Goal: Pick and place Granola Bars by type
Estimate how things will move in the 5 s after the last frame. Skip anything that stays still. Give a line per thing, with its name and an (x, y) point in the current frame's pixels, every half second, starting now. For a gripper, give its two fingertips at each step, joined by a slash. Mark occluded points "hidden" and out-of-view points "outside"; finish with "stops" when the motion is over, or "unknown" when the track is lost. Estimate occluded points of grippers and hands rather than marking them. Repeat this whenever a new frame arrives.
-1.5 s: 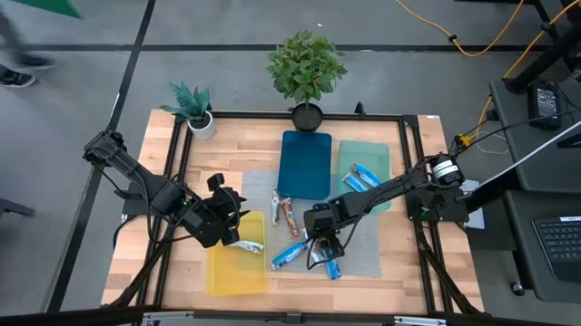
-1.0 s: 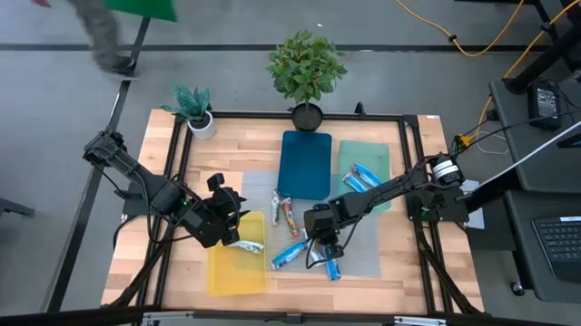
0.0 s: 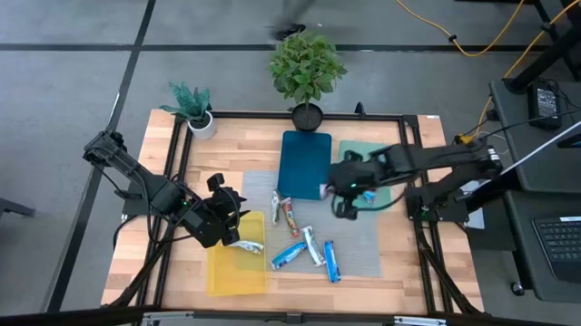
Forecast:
brown and white granola bar: (335, 190) (349, 171) (362, 153) (372, 141) (366, 153) (365, 158) (359, 159) stops
robot's left gripper: (247, 200)/(250, 210) (247, 200)/(250, 210) (247, 199)/(250, 208) (247, 194)/(251, 203) (248, 192)/(252, 201) (249, 186)/(254, 194) (249, 186)/(254, 195) (249, 187)/(253, 196) (249, 193)/(252, 202) (250, 194)/(253, 203) (255, 195)/(258, 204)
robot's right gripper: (332, 191)/(332, 190) (360, 158)/(360, 158) (371, 133)/(371, 132) (365, 144)/(366, 143) (359, 156)/(359, 156) (361, 158)/(362, 157) (360, 160)/(363, 155) (349, 164)/(351, 159) (347, 203)/(347, 198) (356, 253)/(353, 247) (355, 267)/(348, 261)

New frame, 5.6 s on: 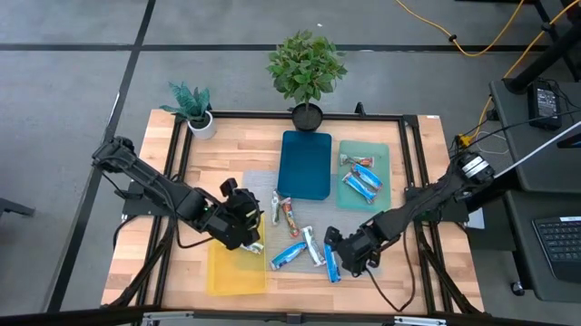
blue granola bar: (331, 261) (331, 261) (331, 261) (331, 261) (327, 256) (316, 239) (307, 215) (308, 175) (308, 136) (305, 141) (305, 153)
robot's left gripper: (259, 202)/(263, 211) (264, 207)/(268, 216) (264, 207)/(268, 216) (264, 207)/(268, 216) (265, 208)/(269, 216) (265, 207)/(269, 216) (266, 207)/(268, 217) (268, 199)/(269, 208) (269, 187)/(272, 196) (270, 182)/(273, 191) (270, 180)/(273, 188)
robot's right gripper: (346, 259)/(331, 251) (338, 254)/(324, 249) (337, 253)/(323, 248) (333, 250)/(330, 248) (333, 244)/(331, 242) (325, 236)/(323, 232) (323, 208)/(323, 204) (319, 152)/(320, 149) (324, 127)/(324, 125) (317, 142)/(317, 140) (315, 152)/(316, 151)

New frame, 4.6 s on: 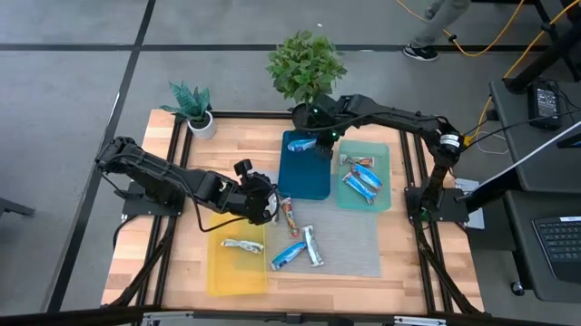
blue granola bar: (304, 145) (305, 155) (306, 160) (305, 164) (305, 167) stops
robot's left gripper: (270, 182)/(273, 191) (270, 179)/(273, 187) (270, 178)/(274, 187) (271, 182)/(274, 190) (267, 180)/(270, 189) (253, 171)/(257, 180) (250, 174)/(253, 183) (249, 183)/(251, 194) stops
robot's right gripper: (317, 145)/(318, 143) (316, 154)/(316, 152) (314, 164)/(315, 161) (312, 162)/(313, 155) (314, 176)/(314, 168) (322, 213)/(321, 206) (320, 248)/(317, 240) (312, 254)/(309, 239) (301, 251)/(312, 234) (306, 255)/(318, 241) (306, 255)/(318, 242)

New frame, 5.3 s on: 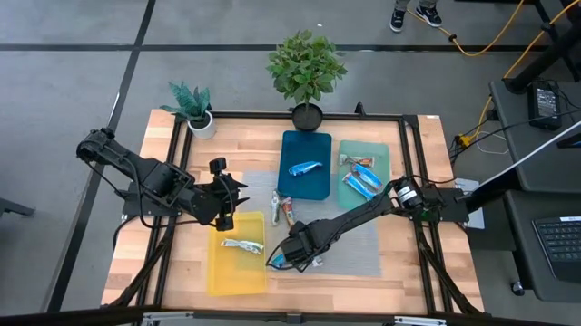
white, blue and orange granola bar: (312, 246) (317, 243) hidden (331, 199) (316, 188) (301, 177) (298, 175) (297, 175) (298, 176) (300, 179) (269, 212)
robot's left gripper: (248, 187)/(249, 197) (248, 187)/(249, 197) (252, 189)/(253, 199) (284, 188)/(285, 200) (296, 167)/(298, 182) (299, 162)/(300, 185) (297, 161)/(299, 184) (298, 162)/(300, 179) (299, 172)/(299, 173) (299, 174)/(299, 176) (287, 196)/(287, 198)
robot's right gripper: (308, 253)/(316, 244) (322, 245)/(323, 244) (332, 227)/(333, 225) (331, 203)/(332, 202) (322, 192)/(323, 190) (302, 187)/(302, 185) (298, 186)/(298, 184) (295, 184)/(295, 183) (293, 182)/(295, 177) (308, 179)/(311, 171) (348, 165)/(358, 147)

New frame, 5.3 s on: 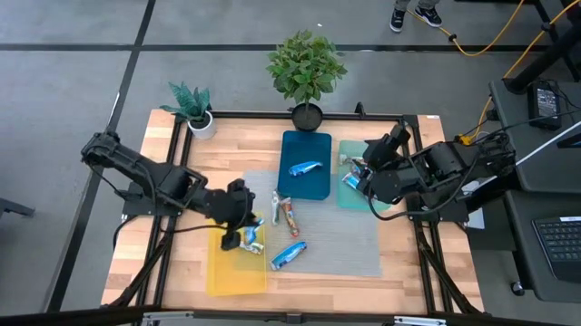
white, blue and orange granola bar: (251, 232) (240, 237) hidden hidden hidden hidden (236, 232) stops
robot's left gripper: (259, 221)/(259, 222) (248, 229)/(248, 230) (236, 217)/(236, 219) (233, 223)/(234, 224) (236, 226)/(236, 228) (238, 225)/(238, 229) (242, 215)/(243, 226) (230, 203)/(233, 213) (222, 205)/(224, 216) (219, 212)/(220, 223) (218, 213)/(219, 224)
robot's right gripper: (354, 161)/(365, 143) (351, 152)/(362, 134) (351, 149)/(362, 131) (350, 148)/(360, 130) (346, 150)/(356, 131) (340, 162)/(348, 143) (330, 194)/(330, 175) (324, 233)/(316, 214) (302, 242)/(294, 224) (299, 259)/(287, 239) (298, 267)/(288, 247)

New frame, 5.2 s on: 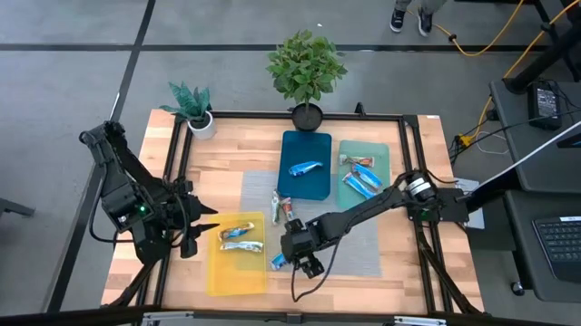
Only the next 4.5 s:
blue granola bar: (288, 255) (288, 255) (287, 254) (291, 242) (304, 215) (311, 191) (318, 152) (317, 136) (307, 143) (301, 151)
robot's left gripper: (218, 213)/(219, 224) (218, 214)/(219, 224) (218, 214)/(219, 224) (218, 214)/(219, 224) (219, 212)/(220, 223) (220, 209)/(221, 220) (223, 201)/(226, 211) (227, 191)/(231, 200) stops
robot's right gripper: (298, 265)/(290, 246) (296, 258)/(290, 241) (294, 252)/(292, 247) (292, 247)/(292, 243) (312, 221)/(312, 217) (319, 200)/(320, 196) (334, 148)/(335, 145) (322, 135)/(323, 132) (314, 149)/(315, 147) (309, 153)/(309, 150)

